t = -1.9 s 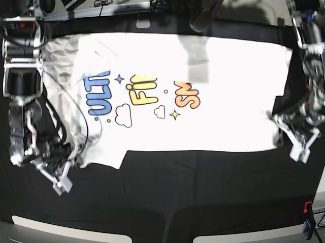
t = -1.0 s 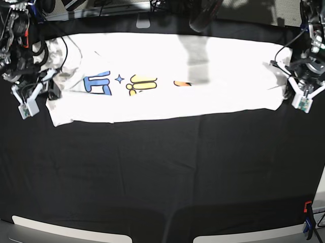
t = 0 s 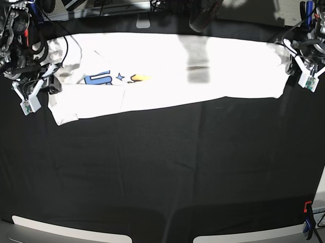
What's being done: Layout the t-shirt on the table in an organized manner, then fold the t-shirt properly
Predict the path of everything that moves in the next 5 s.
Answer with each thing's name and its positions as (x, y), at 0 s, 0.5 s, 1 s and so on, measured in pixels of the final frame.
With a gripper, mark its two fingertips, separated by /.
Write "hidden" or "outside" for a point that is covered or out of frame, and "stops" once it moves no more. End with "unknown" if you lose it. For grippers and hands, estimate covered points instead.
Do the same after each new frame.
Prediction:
white printed t-shirt: (157, 71) (156, 70) (155, 70) (155, 70) (155, 70) (155, 70) (155, 70) (155, 70) (158, 70) (166, 72) (186, 78)
robot's left gripper: (289, 72)/(289, 72) (286, 72)/(286, 72) (292, 72)/(278, 66) (291, 55)/(276, 48) (323, 83)/(307, 79) (296, 86)/(284, 84) (282, 67)/(276, 67) (267, 62)/(261, 62) (261, 67)/(260, 67) (281, 81)/(281, 81) (304, 102)/(303, 102)
robot's right gripper: (56, 93)/(56, 93) (43, 95)/(43, 95) (50, 77)/(41, 79) (50, 73)/(39, 76) (60, 86)/(49, 89) (76, 94)/(63, 99) (81, 84)/(68, 89) stops

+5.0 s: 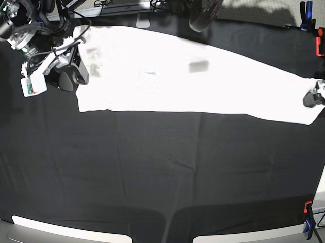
white printed t-shirt: (186, 78) (172, 77) (159, 74) (157, 74) stops
robot's left gripper: (304, 102)/(303, 102) (259, 100)/(259, 100) (199, 78)/(198, 78) (187, 81)/(176, 71) (195, 95)/(182, 84) (208, 88)/(193, 82) (181, 78)/(168, 73) (157, 105)/(144, 97) (163, 101)/(150, 92) stops
robot's right gripper: (81, 84)/(68, 89) (81, 84)/(68, 89) (81, 84)/(68, 89) (81, 84)/(68, 89) (81, 84)/(68, 89) (81, 84)/(68, 89) (81, 86)/(67, 91) (80, 85)/(66, 90) (83, 76)/(74, 76) (85, 75)/(77, 74) (67, 80)/(53, 78)

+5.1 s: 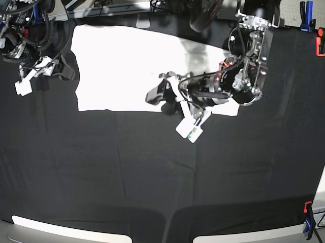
white printed t-shirt: (155, 74) (155, 74) (155, 74) (155, 74) (155, 74) (152, 75) (135, 94) (146, 100) (158, 103) (174, 99) (181, 96)
robot's left gripper: (161, 106)/(148, 97) (151, 100)/(139, 91) (149, 94)/(137, 84) (149, 93)/(137, 83) (149, 93)/(137, 83) (149, 93)/(137, 83) (149, 93)/(137, 83) (159, 91)/(147, 81) (194, 81)/(179, 70) (244, 68)/(228, 60) (251, 68)/(236, 59)
robot's right gripper: (68, 79)/(54, 78) (73, 78)/(60, 76) (78, 83)/(68, 78) (85, 86)/(77, 81) (108, 79)/(99, 77) (101, 78)/(100, 77) (78, 117)/(76, 117) (111, 131)/(110, 131) (154, 128)/(152, 129) (192, 119)/(190, 119) (228, 108)/(218, 115)

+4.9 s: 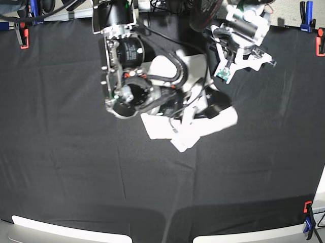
white printed t-shirt: (181, 97) (179, 94) (179, 93) (179, 93) (179, 93) (176, 91) (175, 91) (176, 92) (177, 94) (183, 101) (187, 104)
robot's left gripper: (244, 65)/(229, 57) (275, 70)/(260, 62) (251, 98)/(232, 91) (202, 98)/(183, 87) (148, 103)/(132, 89) (152, 77)/(140, 67) (142, 81)/(131, 70) (137, 68)/(126, 53) (152, 64)/(141, 54) (183, 72)/(173, 61) (222, 96)/(211, 85)
robot's right gripper: (229, 109)/(219, 116) (207, 126)/(196, 134) (156, 156)/(144, 163) (99, 168)/(88, 168) (104, 165)/(92, 168) (102, 165)/(91, 168) (134, 145)/(124, 149) (165, 162)/(156, 166) (166, 133)/(157, 136) (147, 128)/(138, 131) (155, 106)/(147, 109)

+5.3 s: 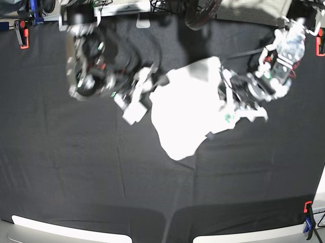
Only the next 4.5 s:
robot's left gripper: (234, 113)/(223, 102) (238, 132)/(226, 121) (190, 148)/(176, 134) (184, 131)/(171, 124) (182, 122)/(169, 114) (174, 134)/(164, 119) (188, 133)/(174, 116) (231, 74)/(218, 59) (264, 7)/outside outside
robot's right gripper: (169, 82)/(160, 87) (148, 97)/(138, 104) (140, 93)/(129, 99) (140, 82)/(129, 87) (140, 81)/(129, 87) (130, 95)/(119, 101) (124, 55)/(113, 62) (90, 13)/(78, 19) outside outside

